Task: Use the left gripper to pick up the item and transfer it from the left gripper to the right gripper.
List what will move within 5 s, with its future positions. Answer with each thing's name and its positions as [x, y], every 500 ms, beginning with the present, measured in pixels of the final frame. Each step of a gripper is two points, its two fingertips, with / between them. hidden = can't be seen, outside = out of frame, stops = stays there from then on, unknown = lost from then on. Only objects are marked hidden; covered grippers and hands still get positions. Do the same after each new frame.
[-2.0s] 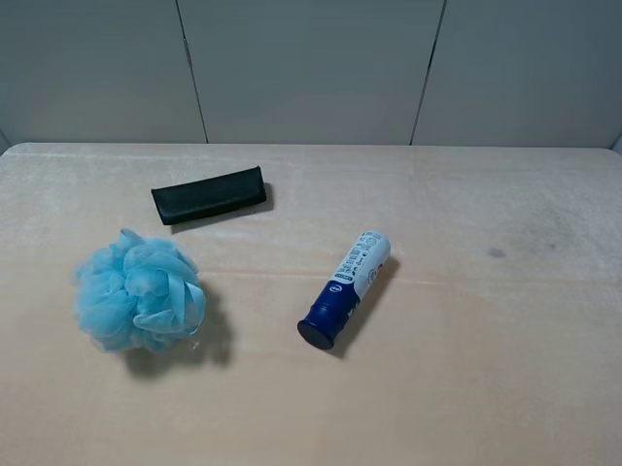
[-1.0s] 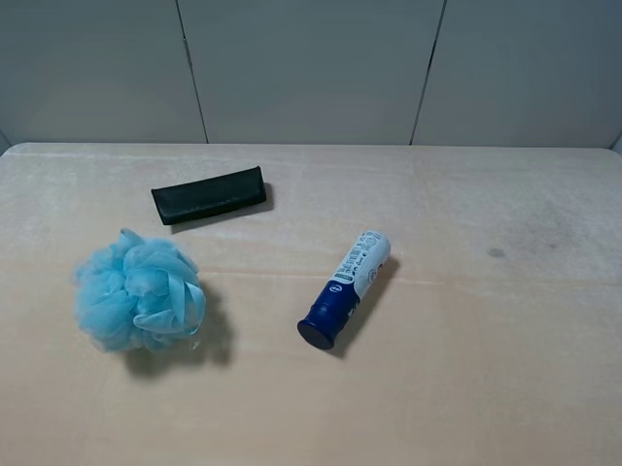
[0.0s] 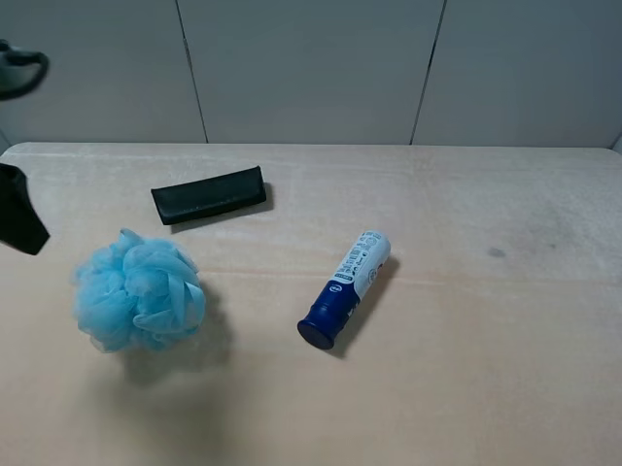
blue mesh bath sponge: [139, 292] [140, 292] [146, 291] [153, 275] [155, 209] [164, 163] [233, 159] [325, 148] [364, 164] [363, 161] [356, 155]
left gripper: [38, 252]/[19, 194] [143, 296]/[135, 242] [160, 316]/[152, 271] [150, 291]/[153, 276] [148, 223]/[152, 209] [155, 178]/[159, 164] [220, 175]/[225, 160] [310, 164]/[315, 149] [359, 179]/[362, 163] [362, 176]/[365, 160] outside
right gripper: outside outside outside outside outside outside outside [445, 210]/[508, 146] [351, 218]/[406, 152] [346, 202]/[365, 172] [347, 195]/[360, 173]

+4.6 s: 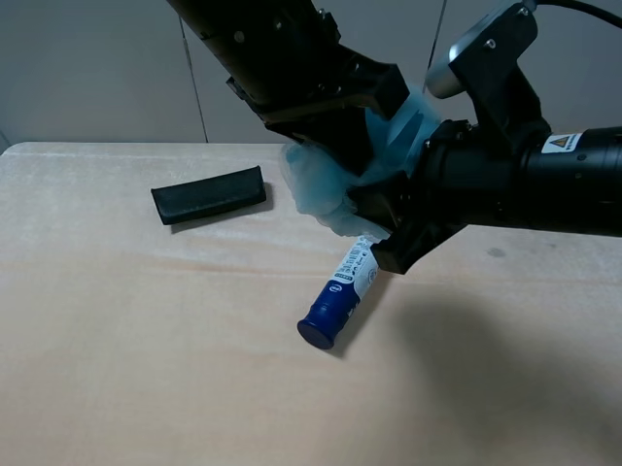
blue mesh bath sponge: [362, 160] [355, 155] [348, 149] [341, 144] [340, 145] [339, 146] [338, 148] [336, 148] [336, 149] [335, 149] [340, 152]
left gripper: [362, 175]/[364, 159] outside outside outside outside outside outside [32, 335]/[0, 291] outside outside outside
right gripper: [348, 199]/[362, 175] [347, 195]/[359, 173] [347, 190]/[357, 172] [346, 186]/[355, 170] [346, 185]/[355, 170] [346, 185]/[355, 170] [346, 185]/[355, 170] [346, 185]/[355, 170] [346, 185]/[355, 170] [346, 185]/[355, 170] [351, 188]/[359, 172]

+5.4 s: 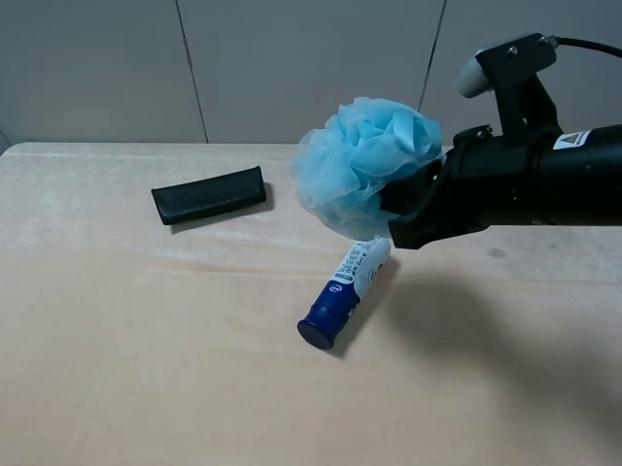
blue mesh bath sponge: [367, 168] [452, 130] [464, 156] [475, 181] [487, 207] [500, 216] [514, 226] [517, 229] stops
right gripper: [376, 199]/[382, 183] [458, 150]/[464, 137] [466, 150]/[493, 141] [473, 150]/[523, 145] [481, 150]/[552, 149] outside outside outside outside outside outside

